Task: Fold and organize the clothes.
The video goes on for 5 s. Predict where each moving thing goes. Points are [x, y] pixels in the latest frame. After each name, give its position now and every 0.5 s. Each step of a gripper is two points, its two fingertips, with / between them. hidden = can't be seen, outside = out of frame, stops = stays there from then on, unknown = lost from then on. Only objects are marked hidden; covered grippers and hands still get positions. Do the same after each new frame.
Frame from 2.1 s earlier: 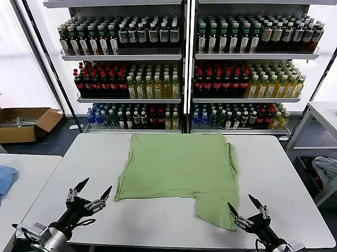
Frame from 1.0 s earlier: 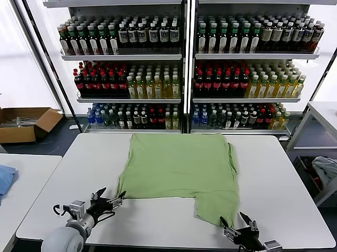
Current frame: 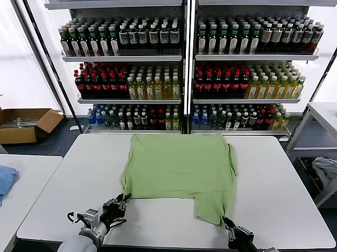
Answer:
green polo shirt: [183, 173] [179, 177] [176, 181] [175, 182] [174, 182] [173, 183] [173, 188] [173, 188] [174, 181] [174, 173] [173, 172]
robot's left gripper: [125, 201]/[128, 201] [124, 201]/[125, 201] [115, 208]/[116, 208] [114, 210]/[115, 210] [114, 209]/[116, 209] [114, 207]/[115, 207] [109, 207]/[110, 208] [109, 202]/[110, 202] [114, 180]/[115, 181] [113, 170]/[114, 170] [97, 177]/[109, 178]
robot's right gripper: [222, 218]/[221, 218] [224, 219]/[223, 220] [234, 230]/[232, 230] [236, 228]/[222, 231] [223, 232]/[215, 234] [222, 238]/[221, 238] [222, 249]/[220, 250] [224, 228]/[223, 229] [224, 187]/[223, 188] [221, 172]/[218, 172] [229, 182]/[215, 185]

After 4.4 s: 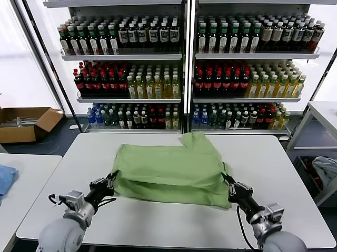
green polo shirt: [174, 173] [173, 172] [172, 171] [172, 171] [170, 177] [171, 190] [173, 198] [173, 202] stops
robot's left gripper: [114, 170]/[116, 170] [99, 174]/[109, 175] [96, 187]/[115, 189] [104, 191]/[114, 192] [104, 200]/[105, 200] [103, 218]/[104, 218] [99, 224]/[105, 224] [77, 200]/[97, 203] [90, 178]/[109, 183] [103, 167]/[120, 170] [110, 167]/[126, 170]
robot's right gripper: [221, 173]/[219, 173] [228, 177]/[216, 179] [229, 196]/[213, 199] [224, 200]/[219, 201] [226, 208]/[224, 208] [234, 233]/[233, 233] [242, 229]/[234, 232] [245, 187]/[227, 192] [229, 160]/[214, 166] [218, 153]/[204, 157] [212, 155]/[198, 158]

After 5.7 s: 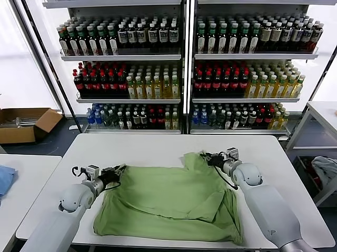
green polo shirt: [171, 202] [168, 201] [167, 201] [166, 209] [168, 212] [170, 214] [170, 215] [165, 214] [150, 212] [111, 204] [106, 202]
robot's left gripper: [121, 170]/[124, 171] [120, 165]/[121, 165] [115, 160]/[116, 161] [110, 178]/[111, 178] [101, 193]/[107, 195] [89, 197]/[107, 200] [92, 208]/[113, 208] [102, 213]/[110, 213] [93, 202]/[94, 202] [41, 177]/[42, 177] [83, 176]/[84, 176]
robot's right gripper: [204, 157]/[202, 158] [204, 154]/[203, 154] [213, 162]/[212, 162] [220, 189]/[219, 189] [237, 196]/[229, 198] [269, 190]/[249, 193] [278, 194]/[256, 196] [281, 192]/[258, 194] [283, 190]/[261, 191] [282, 188]/[259, 189] [280, 190]/[257, 191]

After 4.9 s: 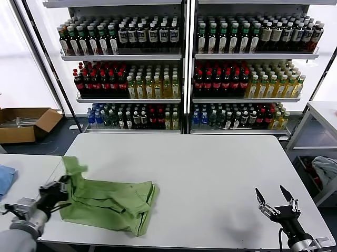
green polo shirt: [104, 202] [111, 204] [118, 205] [122, 206] [122, 206] [123, 207] [126, 207] [126, 206] [99, 199] [43, 185] [54, 187]
robot's left gripper: [70, 174]/[71, 174] [119, 187]/[120, 187] [143, 196]/[150, 197] [127, 187]/[145, 188] [84, 189]/[104, 189] [86, 196]/[106, 196] [93, 198]/[109, 198] [101, 199]/[105, 198] [79, 187]/[81, 187] [13, 163]/[15, 163] [63, 169]/[65, 169]
robot's right gripper: [280, 190]/[257, 191] [279, 192]/[255, 193] [275, 193]/[252, 194] [273, 193]/[250, 194] [272, 193]/[250, 195] [273, 193]/[250, 195] [273, 194]/[250, 195] [274, 193]/[251, 195] stops

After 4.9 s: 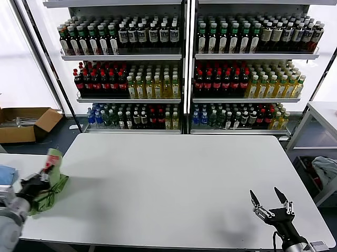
green polo shirt: [45, 186] [93, 190] [131, 195] [144, 199] [144, 199] [145, 200] [168, 202] [183, 202] stops
robot's left gripper: [47, 166]/[49, 166] [116, 175]/[118, 175] [156, 184]/[157, 183] [147, 182]/[159, 179] [116, 178]/[136, 174] [110, 179]/[130, 175] [109, 181]/[129, 176] [110, 181]/[130, 177] stops
robot's right gripper: [274, 192]/[251, 193] [276, 193]/[253, 194] [265, 190]/[242, 192] [220, 186]/[201, 189] [179, 204]/[161, 210] [172, 210]/[165, 213] [192, 210]/[191, 211] [222, 204]/[213, 208] [206, 188]/[187, 194] [186, 190]/[168, 196] [195, 175]/[175, 181]

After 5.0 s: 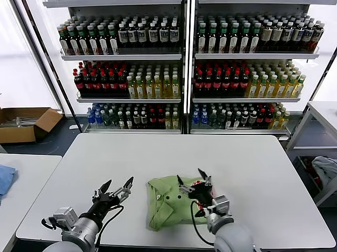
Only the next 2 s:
robot's left gripper: [112, 181]/[132, 178] [102, 177]/[122, 175] [80, 173]/[102, 172] [73, 171]/[96, 172] unknown
robot's right gripper: [195, 175]/[175, 181] [240, 168]/[219, 171] [268, 181]/[245, 182] [270, 184]/[247, 185] unknown

